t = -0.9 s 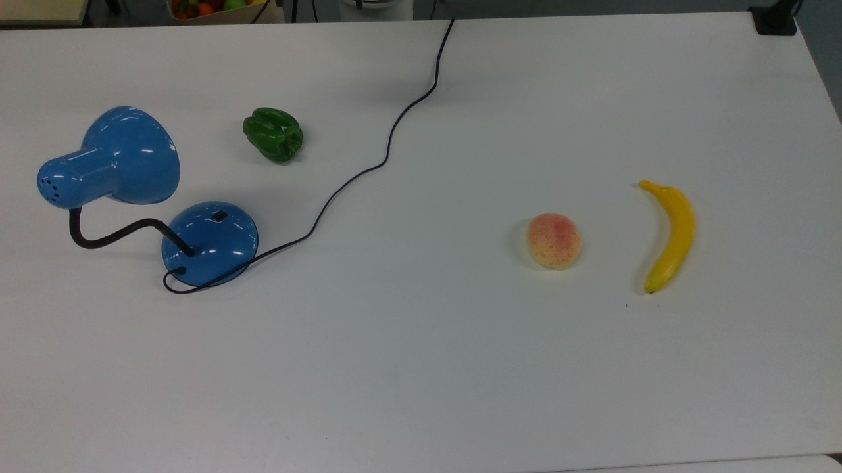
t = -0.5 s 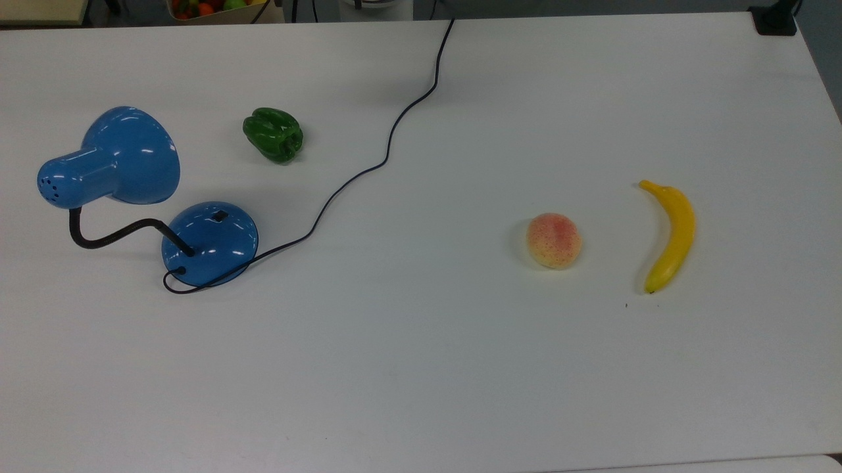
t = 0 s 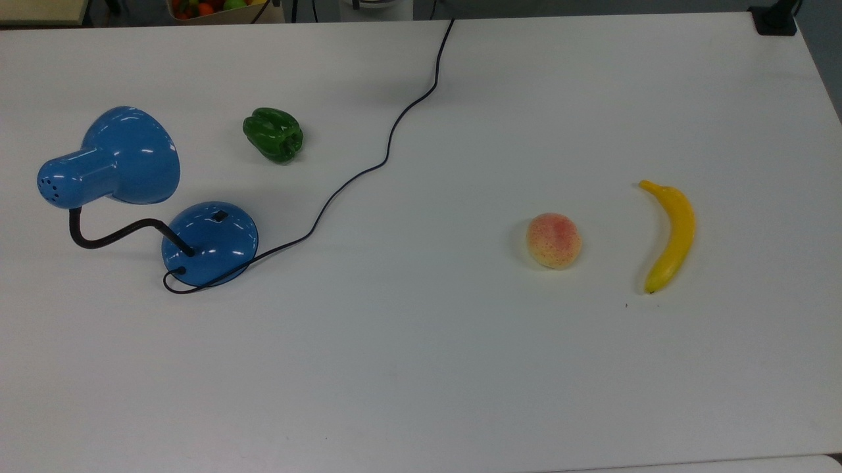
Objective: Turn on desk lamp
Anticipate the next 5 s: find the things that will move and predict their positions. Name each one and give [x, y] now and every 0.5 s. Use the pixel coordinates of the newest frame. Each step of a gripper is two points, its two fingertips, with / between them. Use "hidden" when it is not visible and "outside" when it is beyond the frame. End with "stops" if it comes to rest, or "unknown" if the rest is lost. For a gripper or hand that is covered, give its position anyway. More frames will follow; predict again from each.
gripper: [280, 1]/[351, 3] [285, 4]/[347, 6] [316, 12]/[317, 12] [312, 13]/[312, 13] [281, 51]/[281, 52] [269, 119]/[269, 119] [235, 166]/[236, 166] [217, 193]/[217, 194] [215, 207]/[216, 207] [212, 215]/[212, 215] [213, 218]/[214, 218]

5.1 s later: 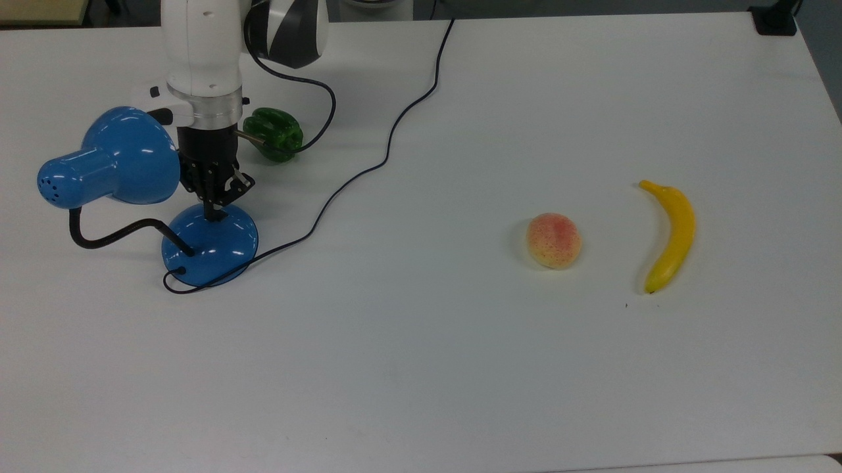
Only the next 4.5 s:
gripper: [213, 219]/[213, 219] [212, 224]/[213, 224] [210, 222]/[210, 222] [211, 218]/[212, 218] [213, 218]/[214, 218] [213, 220]/[213, 220] [211, 223]/[211, 223] [224, 182]/[225, 182] [281, 115]/[282, 115] [324, 47]/[326, 47]

